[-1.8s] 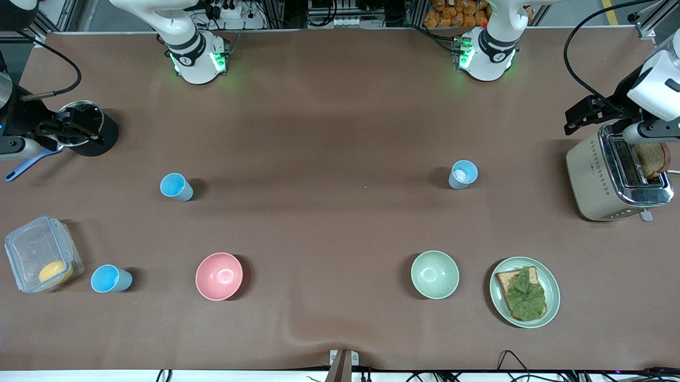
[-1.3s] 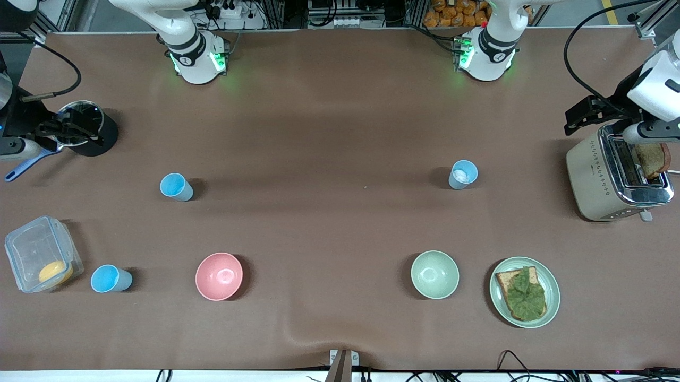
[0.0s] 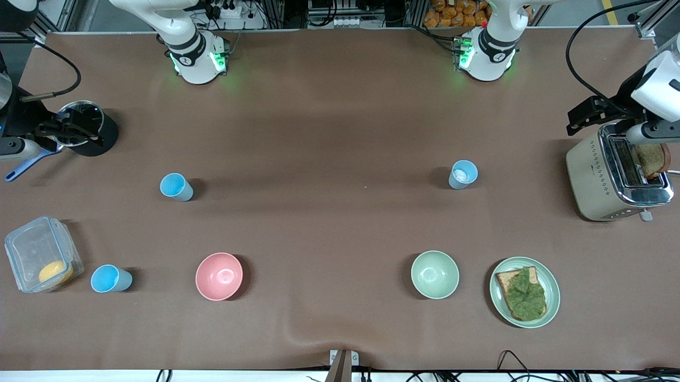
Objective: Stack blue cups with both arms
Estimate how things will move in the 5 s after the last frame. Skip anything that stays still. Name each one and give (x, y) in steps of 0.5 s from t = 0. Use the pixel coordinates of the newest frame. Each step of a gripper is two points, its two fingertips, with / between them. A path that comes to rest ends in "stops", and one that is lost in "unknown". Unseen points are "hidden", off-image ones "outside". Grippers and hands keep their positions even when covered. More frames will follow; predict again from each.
blue cup: (176, 187) (176, 187) (176, 187) (176, 187) (176, 187) (176, 187) (207, 186) (252, 183) (303, 168) (325, 168) (334, 169)
robot's right gripper: (58, 147)/(100, 143) (57, 147)/(100, 143) (75, 171)/(112, 170) (118, 183)/(149, 181) (144, 186)/(167, 184) (159, 186)/(165, 186) (178, 192)/(179, 192) (239, 183)/(240, 183) (292, 166)/(293, 166) (313, 167)/(314, 167) (322, 168)/(323, 168)

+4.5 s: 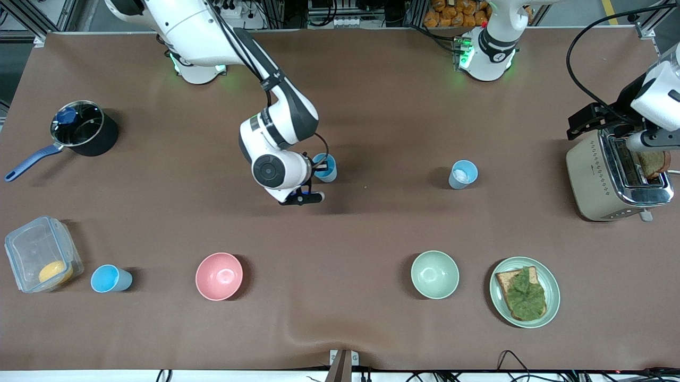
robot's left gripper: (571, 136)/(615, 133) (567, 138)/(611, 137) (547, 145)/(589, 145) (505, 163)/(542, 166) (471, 176)/(503, 180) (440, 173)/(469, 176) (437, 170)/(464, 172) (438, 167)/(465, 169) (442, 168)/(460, 168) (458, 172)/(459, 172) (458, 169)/(459, 169)
robot's right gripper: (313, 167)/(314, 167) (322, 168)/(323, 168) (316, 170)/(329, 170) (273, 171)/(303, 173) (179, 173)/(214, 174) (82, 175)/(120, 170) (44, 151)/(84, 148) (77, 153)/(114, 153) (60, 141)/(101, 142) (47, 139)/(89, 138) (44, 138)/(88, 135)

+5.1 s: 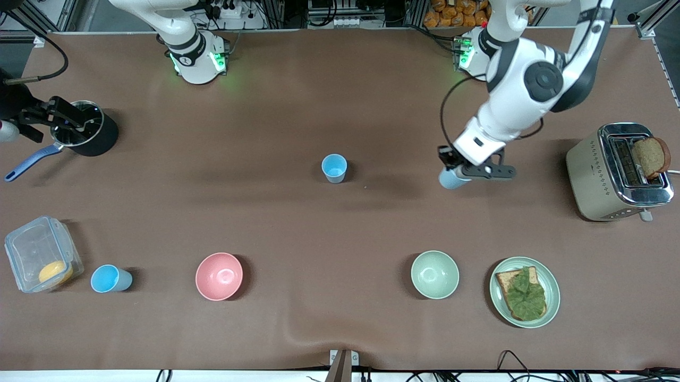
pale blue cup: (455, 174) (399, 159) (363, 158) (342, 153) (337, 157) (335, 161) stops
robot's left gripper: (449, 167)/(450, 167) (388, 149)/(389, 149) (351, 152)/(351, 152) (329, 148)/(330, 148) (323, 152)/(323, 152) (323, 153)/(323, 153) (323, 154)/(324, 154) (320, 155)/(328, 154) (324, 165)/(352, 159) (367, 175)/(401, 169) (425, 175)/(461, 170)

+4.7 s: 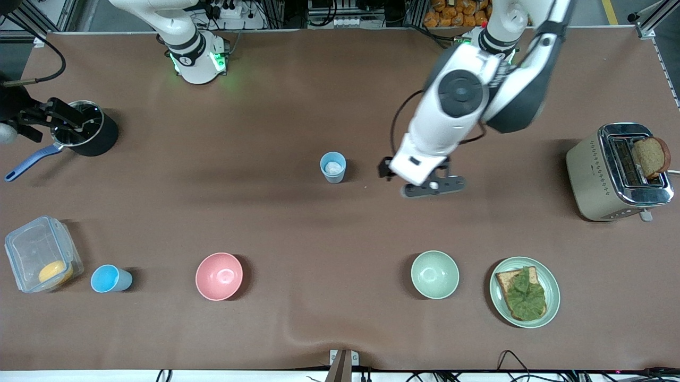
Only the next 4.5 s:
robot's left gripper: (389, 177)/(424, 171) (457, 165)/(494, 160) (519, 151)/(560, 148) (555, 137)/(598, 135) (553, 133)/(596, 131) stops

